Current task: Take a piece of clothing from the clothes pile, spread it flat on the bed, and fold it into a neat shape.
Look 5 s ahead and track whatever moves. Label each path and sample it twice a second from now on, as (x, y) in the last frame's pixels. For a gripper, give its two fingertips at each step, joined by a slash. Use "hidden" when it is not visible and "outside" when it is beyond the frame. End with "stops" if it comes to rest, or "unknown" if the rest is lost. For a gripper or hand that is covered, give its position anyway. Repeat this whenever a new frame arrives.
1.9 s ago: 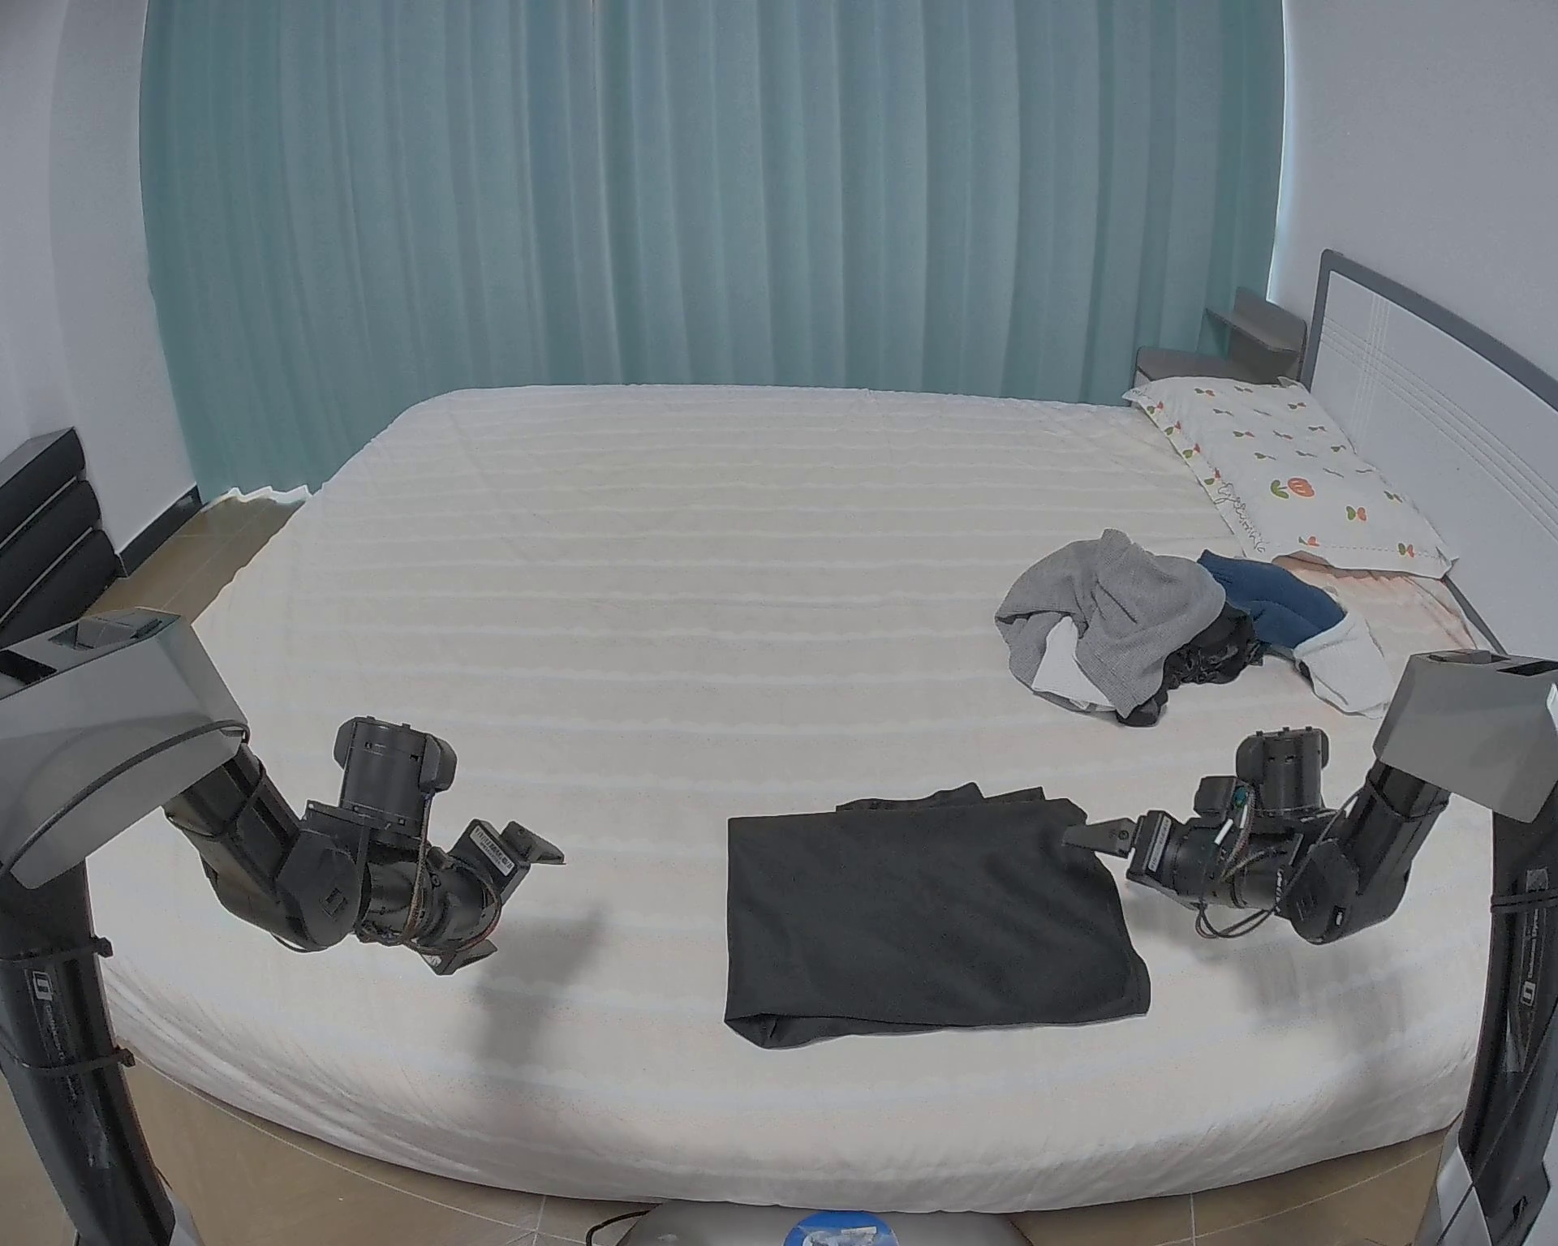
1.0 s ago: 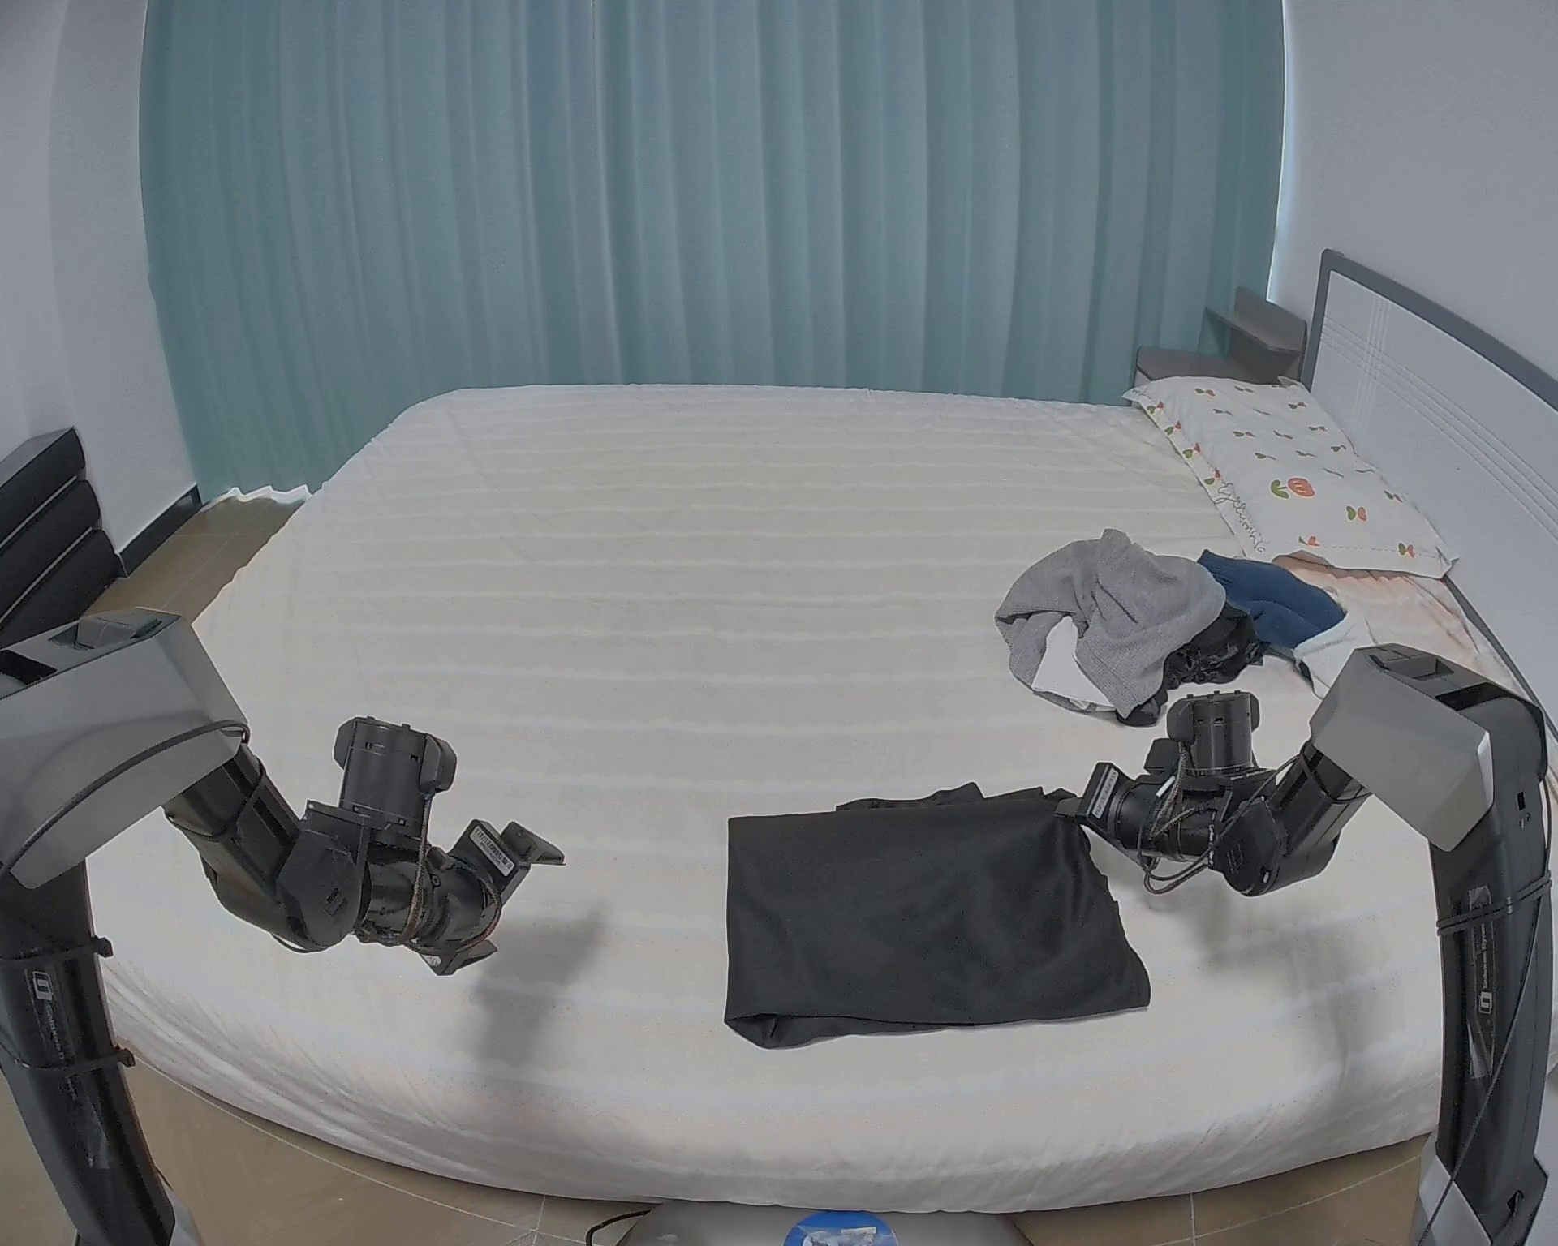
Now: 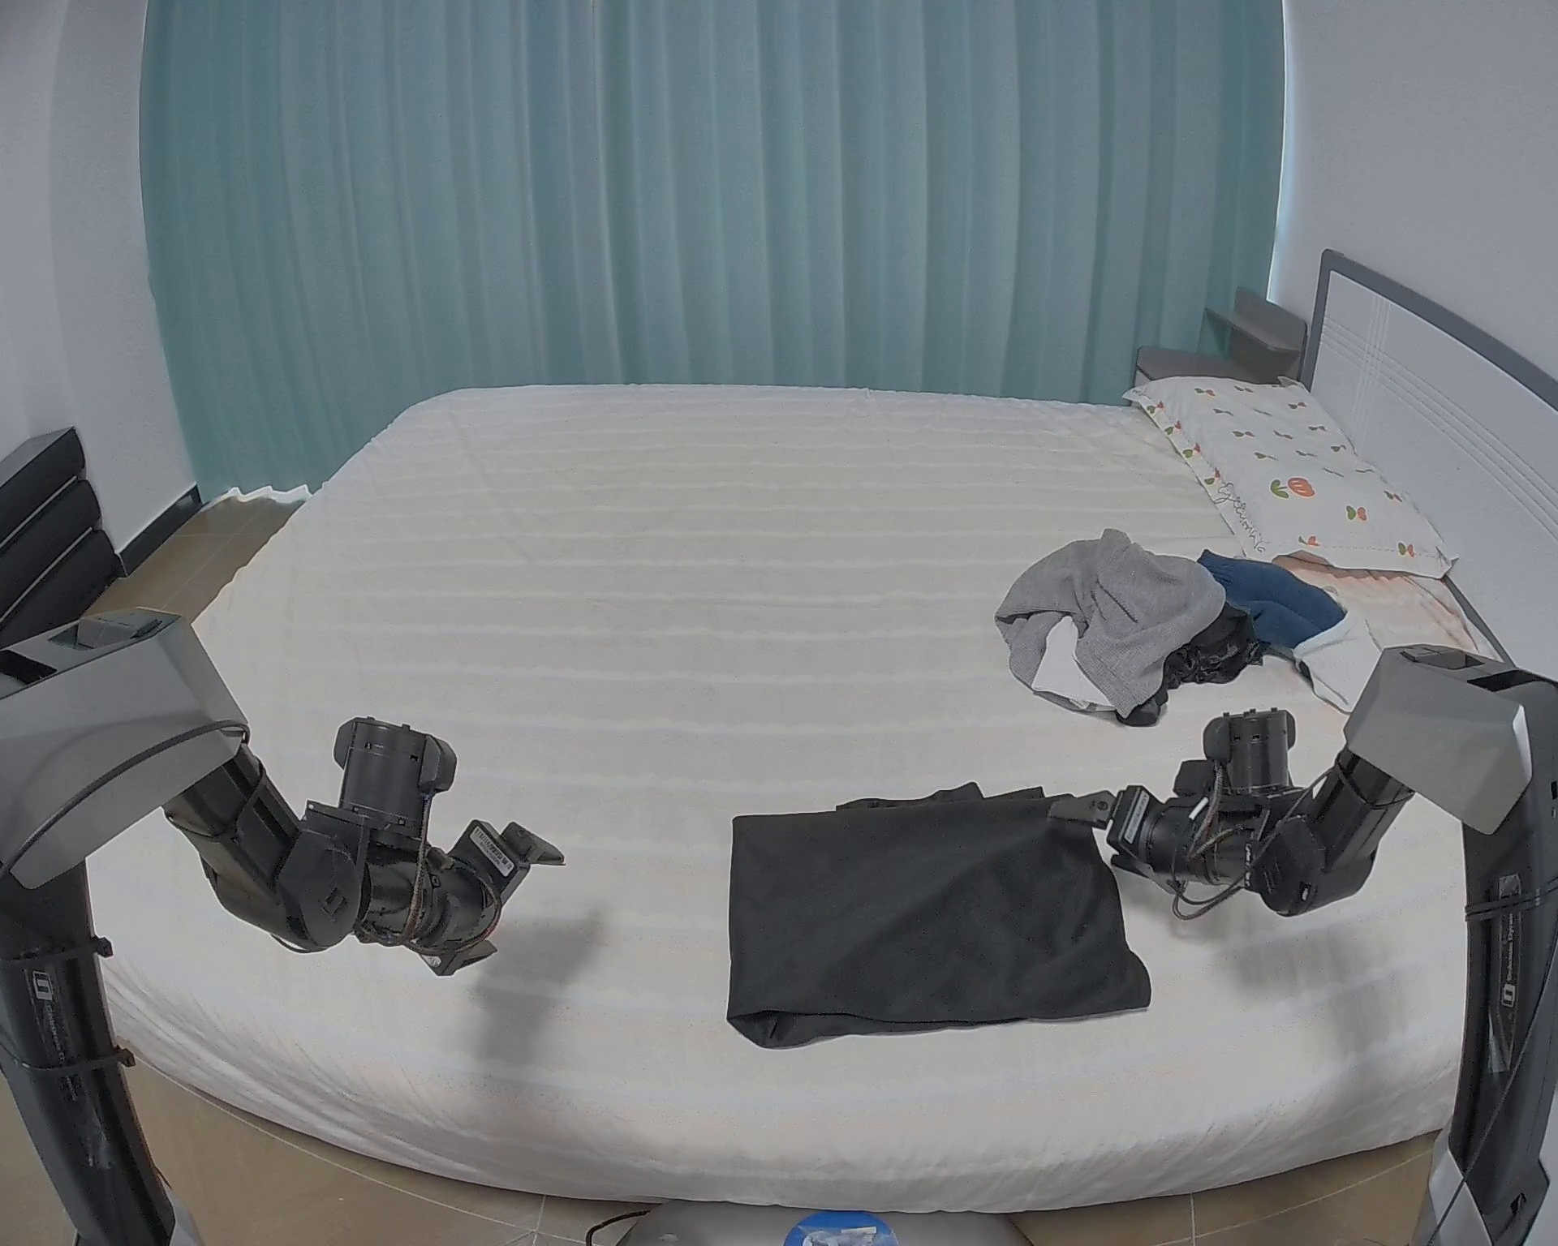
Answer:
black folded garment: (932, 915) (934, 916) (935, 917) (937, 917) (936, 911) (932, 881) (923, 869) (852, 872) (813, 877) stops
robot's left gripper: (493, 946)/(559, 862) (494, 946)/(560, 862) (495, 946)/(560, 862) (495, 947)/(560, 862) (496, 946)/(562, 862) (497, 943)/(562, 858) (522, 927)/(587, 839) (534, 924)/(603, 840) (550, 909)/(638, 855) (589, 908)/(679, 861) (617, 897)/(657, 876)
robot's right gripper: (1060, 814)/(1119, 859) (1089, 947)/(1146, 965) (1138, 973)/(1141, 975) (1130, 971)/(1156, 979) (1125, 888)/(1172, 942) (1131, 869)/(1169, 925) (1127, 892)/(1166, 948) (1128, 892)/(1166, 949) (1127, 899)/(1166, 954) stops

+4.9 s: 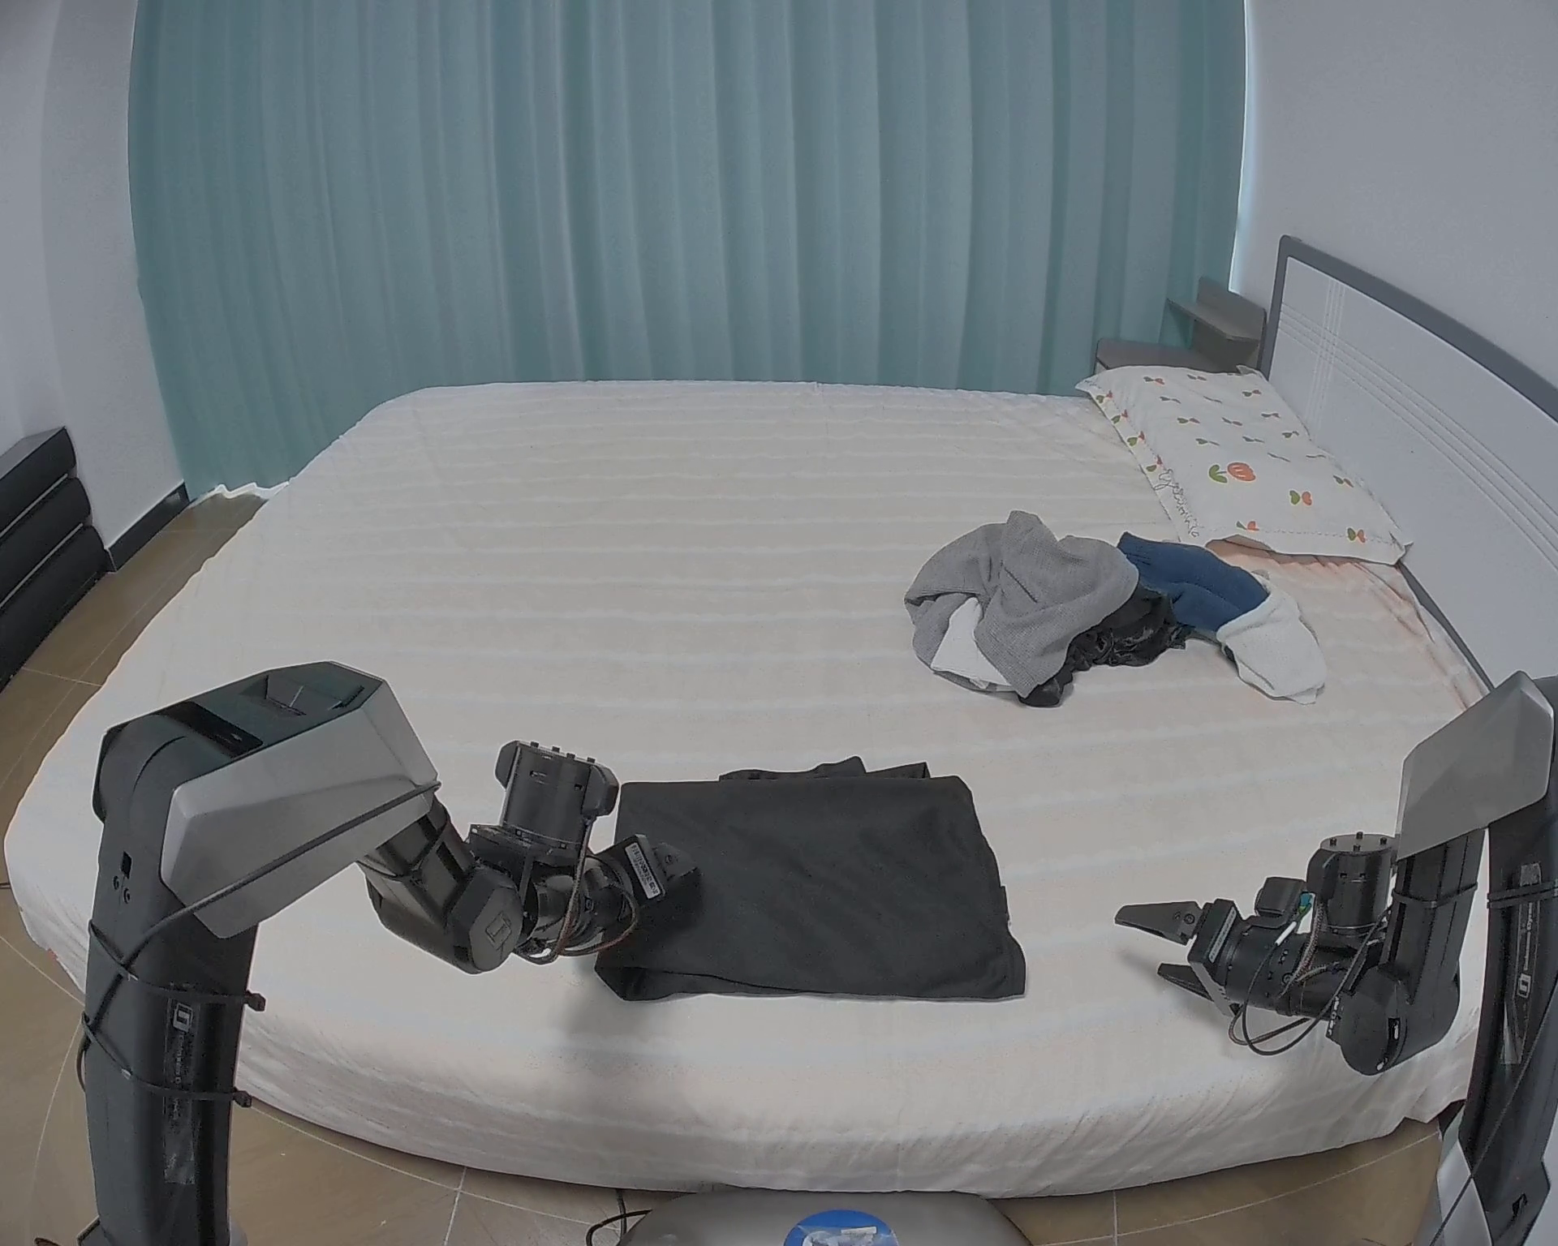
black folded garment: (808, 883) (806, 883) (808, 885) (811, 887) (814, 889) (815, 896) (811, 898) (811, 910) stops
robot's left gripper: (603, 906)/(677, 868) (626, 891)/(632, 888) (625, 894)/(631, 891) (618, 888)/(624, 885) (617, 891)/(623, 888) (617, 895)/(622, 892) (611, 900)/(616, 897) (613, 913)/(619, 909) (571, 943)/(662, 892) (540, 923)/(632, 866) (437, 869)/(540, 811)
robot's right gripper: (1124, 904)/(1165, 958) (1124, 905)/(1165, 958) (1124, 905)/(1165, 958) (1124, 905)/(1165, 958) (1123, 897)/(1162, 951) (1076, 882)/(1119, 944) (1066, 884)/(1110, 946) (1067, 887)/(1111, 949) (1067, 888)/(1111, 950) (1068, 899)/(1121, 953) (1119, 840)/(1191, 876)

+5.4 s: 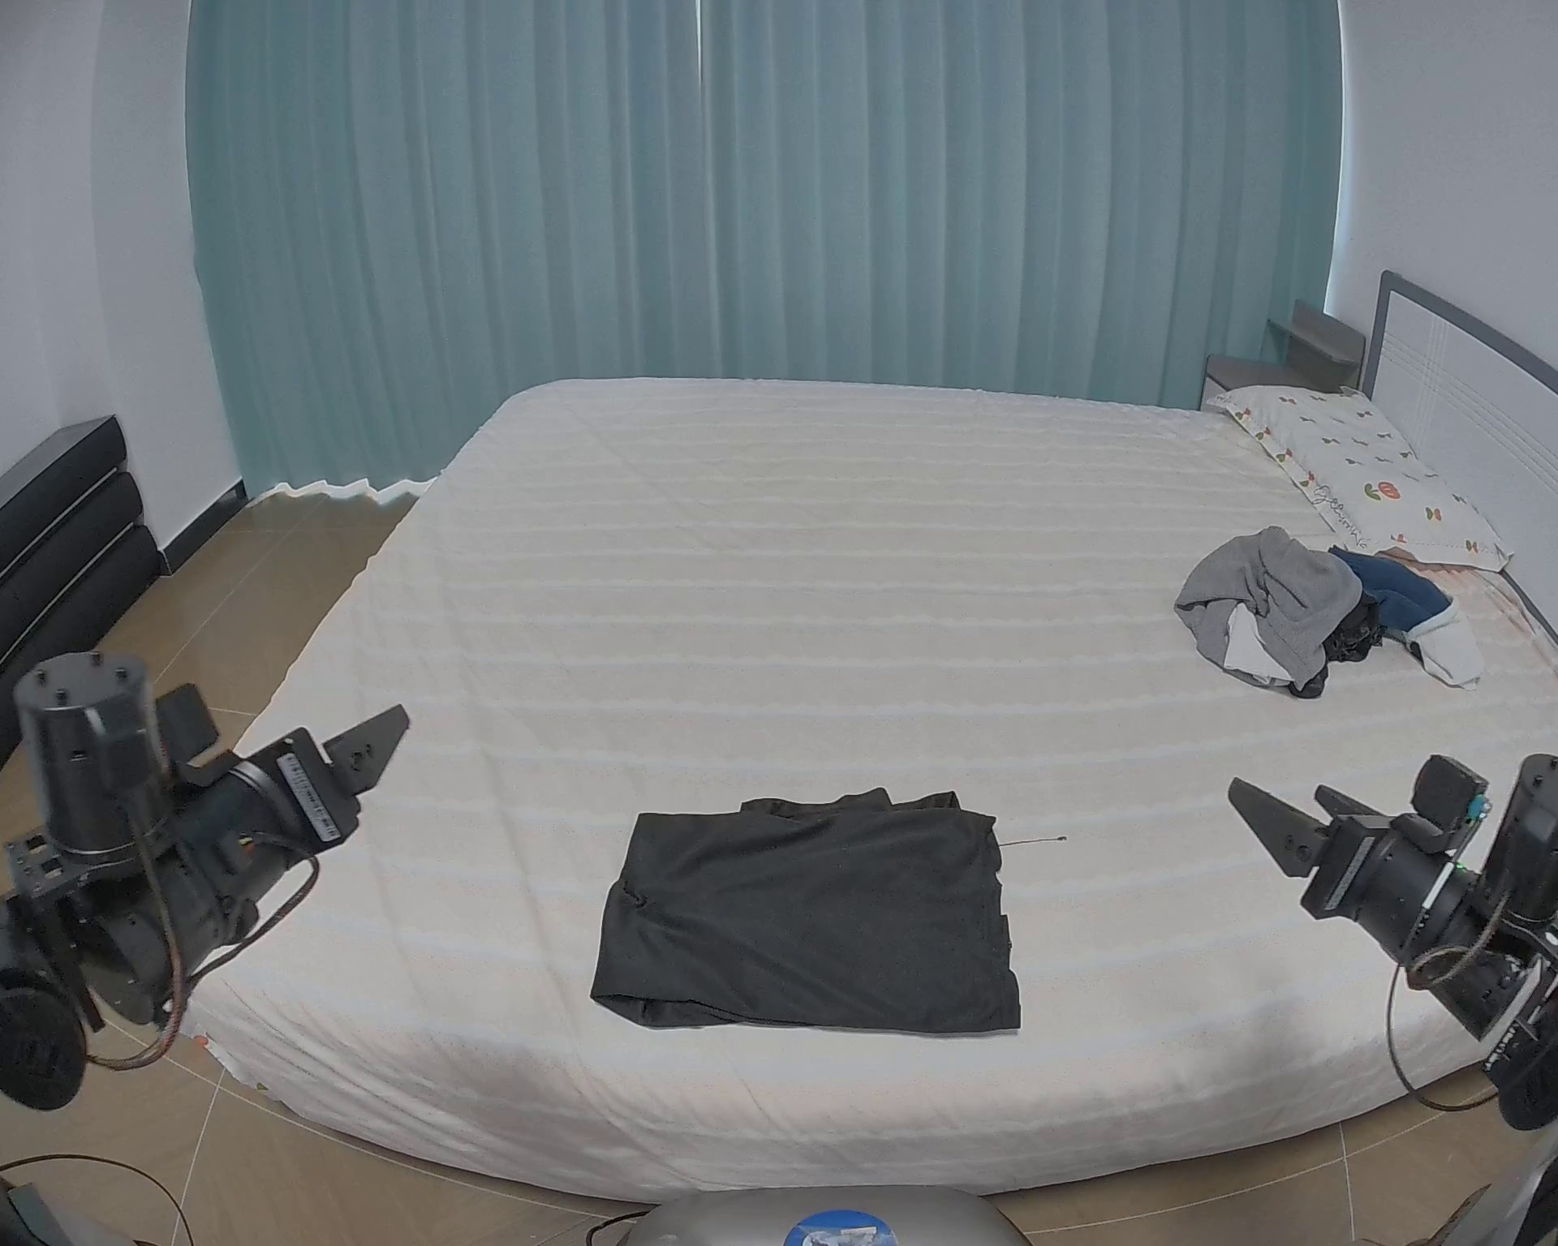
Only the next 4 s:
robot's left gripper: (263, 769)/(375, 716) (50, 776)/(148, 746) outside outside outside/(102, 1032) (45, 1016)/(157, 1073) (67, 1031)/(174, 1089) stops
robot's right gripper: (1260, 774)/(1342, 782) (1420, 859)/(1499, 838) (1534, 999)/outside outside (1473, 1038)/outside (1473, 1036)/(1553, 988) (1461, 1049)/(1546, 991) stops

